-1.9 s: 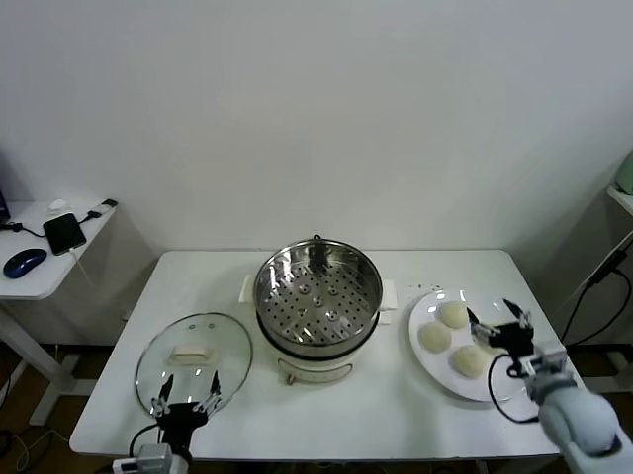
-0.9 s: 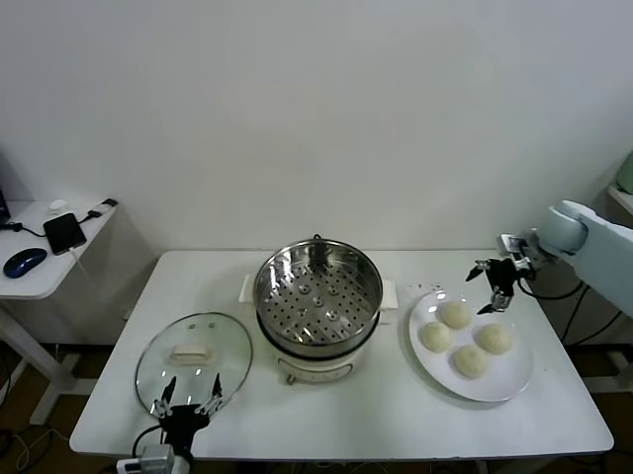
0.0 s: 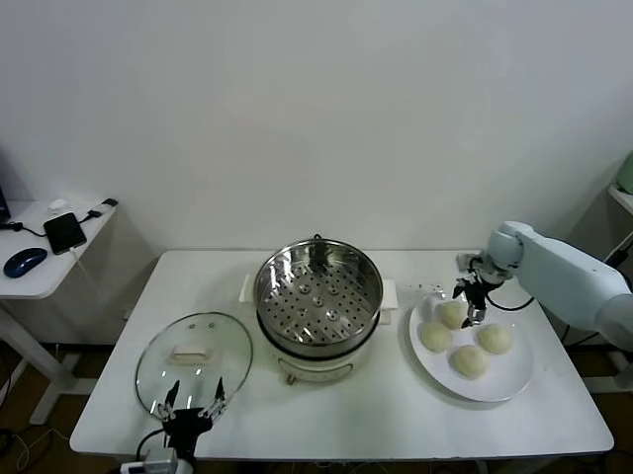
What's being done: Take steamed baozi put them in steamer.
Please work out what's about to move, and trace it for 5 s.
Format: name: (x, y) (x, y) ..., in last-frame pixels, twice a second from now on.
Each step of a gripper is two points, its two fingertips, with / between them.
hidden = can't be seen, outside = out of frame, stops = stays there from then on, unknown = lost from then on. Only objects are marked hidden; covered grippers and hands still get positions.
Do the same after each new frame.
white baozi: (454, 315) (453, 314) (448, 289) (371, 267) (327, 263) (319, 269) stops
robot's right gripper: (457, 301)/(464, 330) (455, 303)/(460, 329) (433, 258)/(445, 285) (336, 245)/(365, 264) (311, 261)/(341, 270) (306, 266)/(335, 274) (304, 259)/(337, 271) (388, 229)/(418, 255) (445, 296)/(460, 330) (439, 318)/(447, 351) (435, 321)/(442, 353)

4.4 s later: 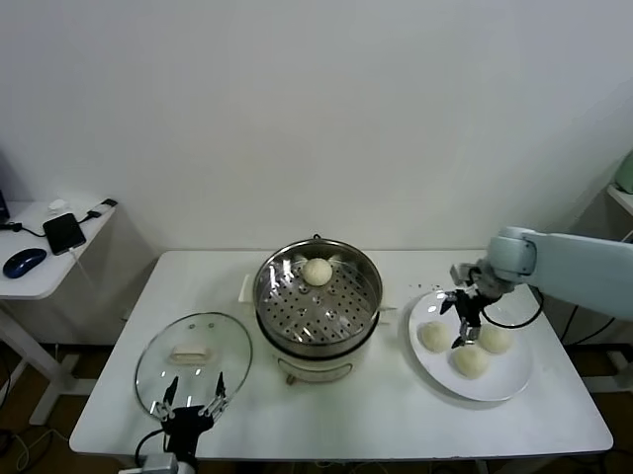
white baozi: (435, 337) (435, 337) (435, 336) (393, 277) (344, 257) (295, 288) (289, 293) (282, 298) stops
robot's left gripper: (178, 377)/(221, 372) (177, 376)/(220, 371) (180, 374)/(223, 370) (183, 369)/(226, 365) (184, 367)/(227, 364) stops
robot's right gripper: (442, 317)/(451, 350) (435, 320)/(441, 352) (440, 317)/(446, 344) (414, 242)/(420, 270) (320, 251)/(325, 281) (291, 281)/(294, 309) (289, 277)/(292, 311) (390, 255)/(401, 288) (477, 321)/(491, 358) (480, 344)/(489, 381) (472, 345)/(479, 380)

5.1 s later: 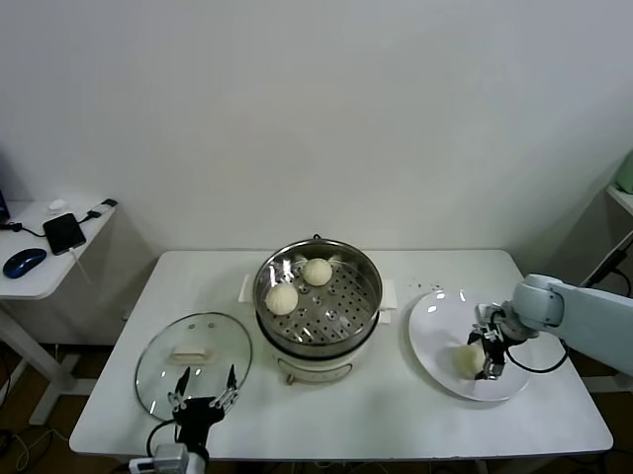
white baozi: (471, 361) (427, 331) (382, 301) (341, 287) (318, 324) stops
white baozi: (494, 339) (494, 339) (494, 339) (494, 339) (494, 339) (494, 339) (494, 339) (494, 339) (494, 339) (494, 338) (481, 320)
robot's right gripper: (472, 345)/(478, 378) (466, 329)/(474, 357) (389, 252)/(408, 278) (321, 290)/(353, 302) (299, 321)/(332, 327) (310, 293)/(349, 303) (430, 237)/(455, 268) (492, 297)/(505, 330) (496, 321)/(505, 354) (494, 323)/(501, 351) (487, 309)/(495, 336)

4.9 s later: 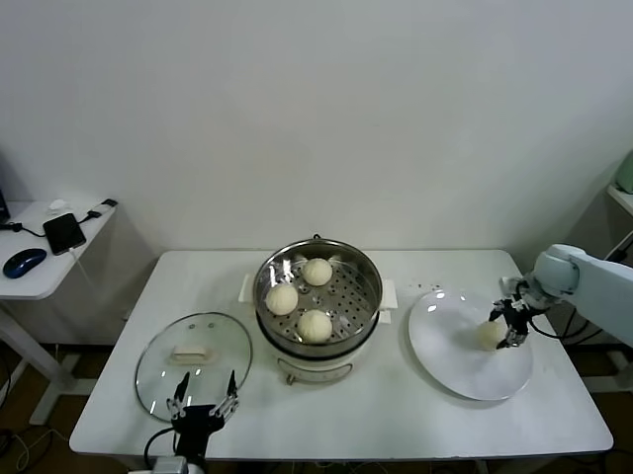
white baozi: (492, 335) (436, 260) (387, 278) (348, 294) (345, 296) stops
robot's left gripper: (189, 373)/(233, 371) (189, 370)/(233, 368) (186, 364)/(230, 361) (188, 363)/(231, 360) (187, 362)/(231, 360) (185, 351)/(229, 349) (175, 337)/(221, 338) (158, 329)/(205, 334) (156, 339)/(188, 354) (171, 348)/(188, 365) (182, 334)/(193, 352)
robot's right gripper: (492, 319)/(500, 346) (426, 244)/(431, 272) (358, 256)/(362, 285) (349, 283)/(352, 311) (347, 265)/(350, 298) (363, 169)/(346, 200) (438, 189)/(407, 210) (473, 293)/(440, 302) (479, 330)/(444, 333) (482, 342)/(446, 344) (484, 347)/(447, 349)

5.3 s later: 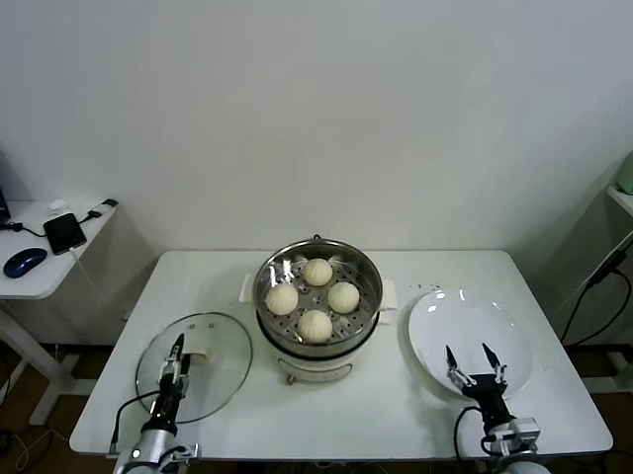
glass lid with white handle: (194, 366) (194, 366) (177, 356) (169, 310) (233, 288) (299, 286) (328, 287) (321, 291) stops
robot's left gripper: (183, 335)/(190, 351) (187, 339)/(189, 344) (171, 330)/(172, 332) (146, 276)/(148, 278) (219, 255)/(221, 257) (292, 251)/(293, 253) (321, 252)/(321, 255) (314, 257)/(315, 259) (312, 260)/(313, 262) (319, 260)/(319, 262) (314, 262)/(314, 264)

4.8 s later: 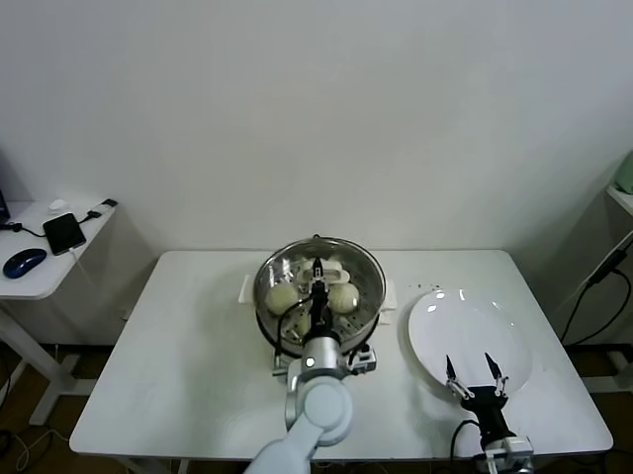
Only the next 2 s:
robot's left gripper: (318, 259)/(318, 261) (313, 261)/(313, 264) (326, 256)/(331, 275) (293, 236)/(322, 263) (195, 263)/(239, 273)
robot's right gripper: (484, 357)/(446, 359) (480, 355)/(442, 358) (472, 355)/(434, 360) (472, 354)/(434, 359) (481, 344)/(441, 347)

